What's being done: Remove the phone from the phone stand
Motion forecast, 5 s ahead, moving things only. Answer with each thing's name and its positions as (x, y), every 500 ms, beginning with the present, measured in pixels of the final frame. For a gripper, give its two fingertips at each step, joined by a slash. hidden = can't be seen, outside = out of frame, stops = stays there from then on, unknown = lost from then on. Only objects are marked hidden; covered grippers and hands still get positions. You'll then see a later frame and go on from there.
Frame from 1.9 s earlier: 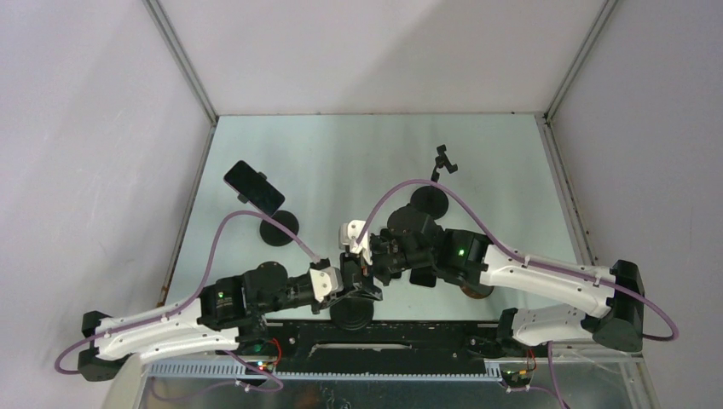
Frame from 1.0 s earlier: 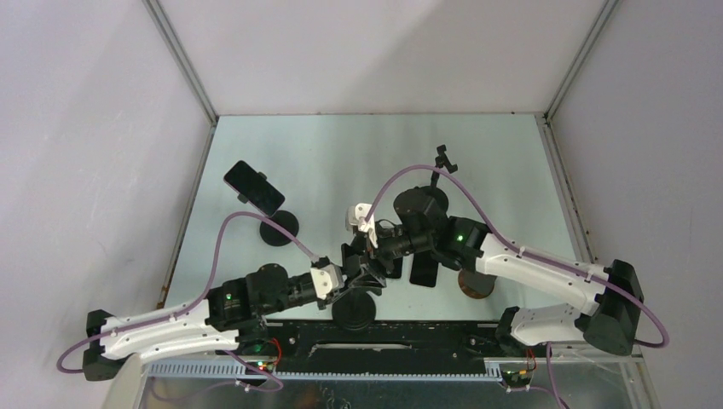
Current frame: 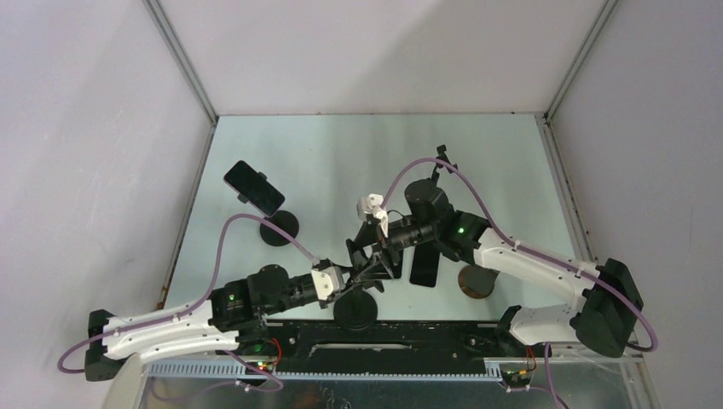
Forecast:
black phone stand with round base: (358, 299) (360, 299) (361, 299) (363, 300) (370, 306) (396, 302) (415, 302) (413, 342) (416, 340) (420, 338) (422, 338)
black smartphone: (364, 267) (368, 266) (369, 265) (371, 265) (373, 271) (406, 296) (448, 339) (442, 385) (444, 385) stops
robot's left gripper: (360, 275)/(363, 283) (365, 278)/(367, 287) (368, 278)/(371, 287) (369, 278)/(371, 286) (372, 286)/(373, 294) (376, 331)/(376, 331) (375, 332)/(375, 332) (375, 326)/(375, 326) (374, 305)/(374, 316) (385, 302)/(381, 326) (423, 326)/(405, 345)
robot's right gripper: (355, 273)/(352, 246) (365, 274)/(358, 247) (363, 271)/(356, 245) (364, 271)/(355, 246) (372, 277)/(362, 251) (369, 242)/(369, 242) (367, 243)/(367, 243) (371, 229)/(371, 229) (404, 232)/(408, 229) (437, 260)/(448, 259) (453, 262)/(463, 263)

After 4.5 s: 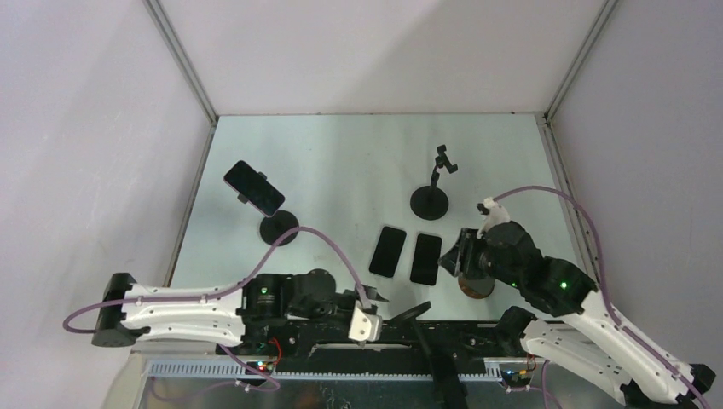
black phone stand with round base: (420, 338) (422, 338) (423, 338) (425, 338) (426, 338) (426, 337) (424, 335) (411, 322) (386, 298) (373, 287) (367, 285)
black smartphone: (447, 384) (448, 384) (449, 384) (451, 385) (452, 385) (454, 382) (455, 377) (446, 346) (428, 289) (413, 262) (401, 252)
robot's left gripper: (388, 303)/(382, 329) (424, 329)/(407, 346) (419, 346)/(403, 357) (427, 343)/(411, 354) (437, 339)/(420, 351) (430, 337)/(419, 344) (425, 339)/(422, 340) (404, 326)/(402, 329) (390, 297)/(390, 300) (375, 275)/(376, 277) (373, 273)/(375, 276)
robot's right gripper: (439, 260)/(450, 260) (455, 262)/(465, 263) (469, 264)/(480, 265) (476, 267)/(487, 268) (481, 267)/(492, 269) (486, 270)/(496, 272) (488, 271)/(498, 273) (489, 270)/(500, 272) (477, 255)/(492, 262) (442, 240)/(457, 248) (428, 234)/(441, 241)

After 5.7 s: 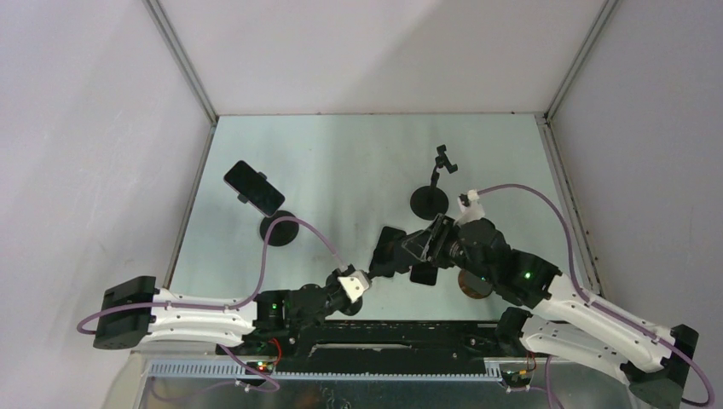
black phone stand with round base: (365, 287) (378, 293) (389, 299) (388, 307) (387, 314) (388, 316) (389, 319) (390, 324) (384, 320) (369, 315) (361, 310)
black smartphone: (398, 253) (410, 268) (420, 282) (420, 301) (419, 320) (417, 327) (415, 333) (416, 337) (403, 319) (388, 300) (376, 288)
robot's left gripper: (369, 275)/(371, 278) (367, 260)/(385, 292) (373, 287)/(375, 329) (376, 300)/(371, 340) (381, 305)/(375, 342) (393, 299)/(387, 336) (401, 315)/(393, 341) (402, 340)/(401, 341) (397, 331)/(397, 331) (381, 308)/(381, 308) (369, 293)/(369, 293)
robot's right gripper: (404, 243)/(415, 246) (407, 246)/(409, 246) (397, 289)/(397, 286) (405, 314)/(403, 311) (409, 328)/(406, 326) (410, 343)/(407, 341) (409, 347)/(406, 345) (414, 351)/(411, 349) (422, 356)/(385, 328) (386, 294)/(387, 246) (377, 278)/(389, 239)

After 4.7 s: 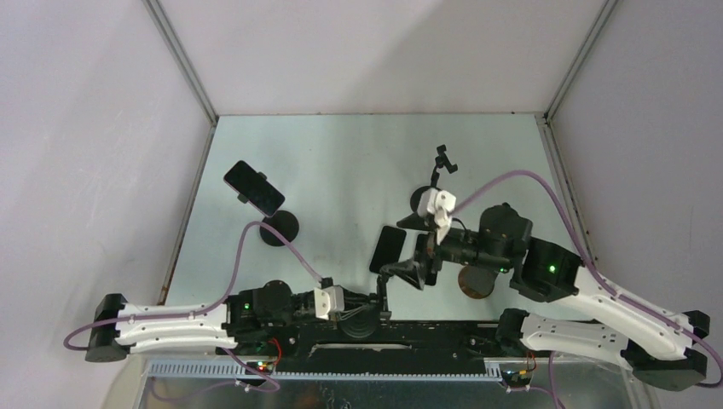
robot's left gripper: (376, 301)/(376, 301) (370, 294)/(370, 294) (372, 300)/(372, 300) (372, 301)/(372, 301) (372, 301)/(372, 301) (372, 303)/(372, 303) (376, 307)/(376, 307) (380, 311)/(380, 311) (376, 305)/(376, 305) (372, 288)/(372, 288) (370, 285)/(372, 290)
robot's right gripper: (382, 266)/(394, 225) (377, 295)/(383, 254) (374, 304)/(372, 261) (368, 305)/(366, 270) (370, 309)/(368, 272) (369, 306)/(368, 274) (375, 304)/(369, 273) (375, 305)/(365, 275) (374, 303)/(366, 272) (360, 282)/(374, 257) (358, 283)/(372, 257)

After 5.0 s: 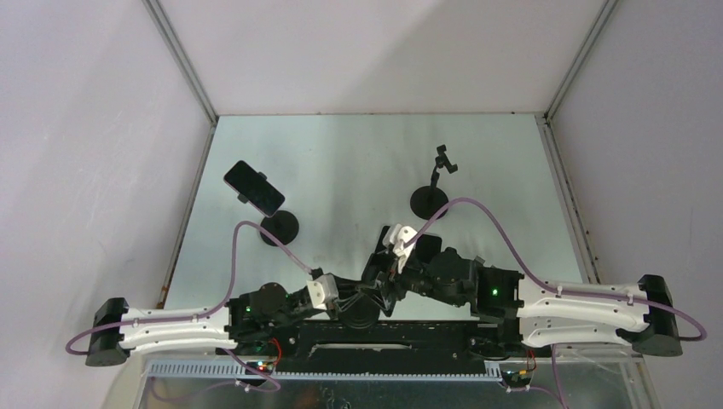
black phone stand with round base: (363, 304) (365, 303) (365, 307) (366, 307) (369, 307) (378, 306) (391, 306) (397, 307) stops
black smartphone: (378, 282) (383, 287) (384, 293) (385, 293) (387, 293) (391, 291) (393, 291) (394, 291) (399, 292) stops
robot's left gripper: (370, 285)/(371, 288) (369, 286)/(373, 315) (375, 288)/(378, 310) (377, 294)/(378, 301) (380, 295)/(381, 302) (385, 297)/(386, 303) (390, 297)/(391, 303) (393, 298)/(394, 305) (397, 300)/(398, 307) stops
robot's right gripper: (358, 282)/(372, 256) (364, 298)/(369, 267) (366, 308)/(365, 275) (366, 307)/(366, 274) (369, 306)/(370, 273) (372, 305)/(374, 272) (373, 302)/(375, 269) (376, 303)/(379, 269) (379, 303)/(382, 269) (387, 306)/(390, 268) (385, 302)/(389, 259)

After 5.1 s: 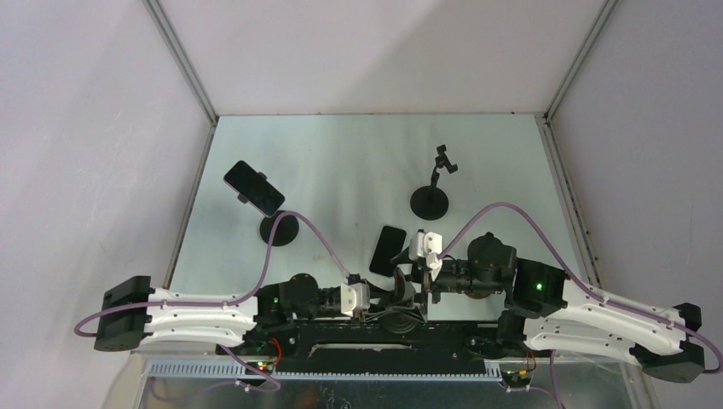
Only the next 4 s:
robot's left gripper: (400, 301)/(401, 308) (399, 302)/(400, 308) (399, 302)/(400, 308) (399, 300)/(400, 310) (396, 293)/(399, 318) (396, 286)/(399, 311) (401, 298)/(401, 306) (403, 301)/(403, 306) (405, 292)/(405, 297)
robot's right gripper: (385, 304)/(390, 262) (392, 309)/(393, 277) (393, 309)/(396, 276) (393, 312)/(394, 278) (393, 314)/(392, 281) (392, 314)/(391, 280) (392, 313)/(392, 279) (393, 307)/(393, 274) (389, 294)/(387, 264)

